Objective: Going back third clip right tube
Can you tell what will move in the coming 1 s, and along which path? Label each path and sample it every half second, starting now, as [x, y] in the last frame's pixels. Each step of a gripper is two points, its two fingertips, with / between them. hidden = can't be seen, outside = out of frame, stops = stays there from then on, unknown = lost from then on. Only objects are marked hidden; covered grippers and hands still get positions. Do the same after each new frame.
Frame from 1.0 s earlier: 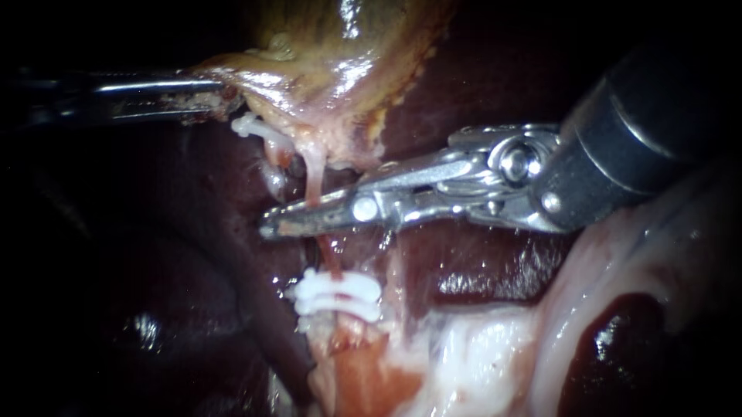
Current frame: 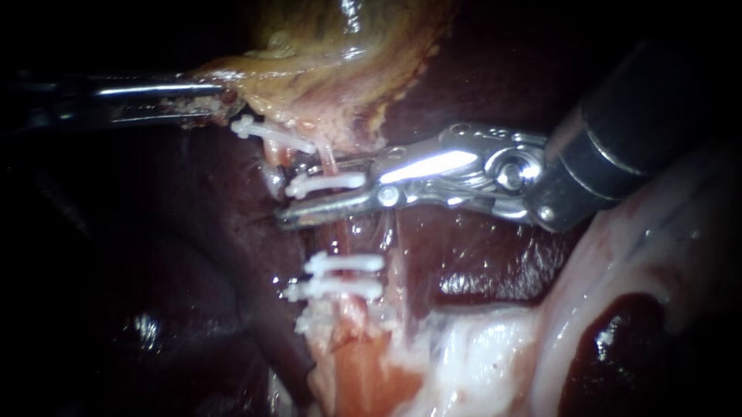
right gripper: [292, 178]/[278, 219] [323, 167]/[321, 236] [439, 191]/[434, 265]

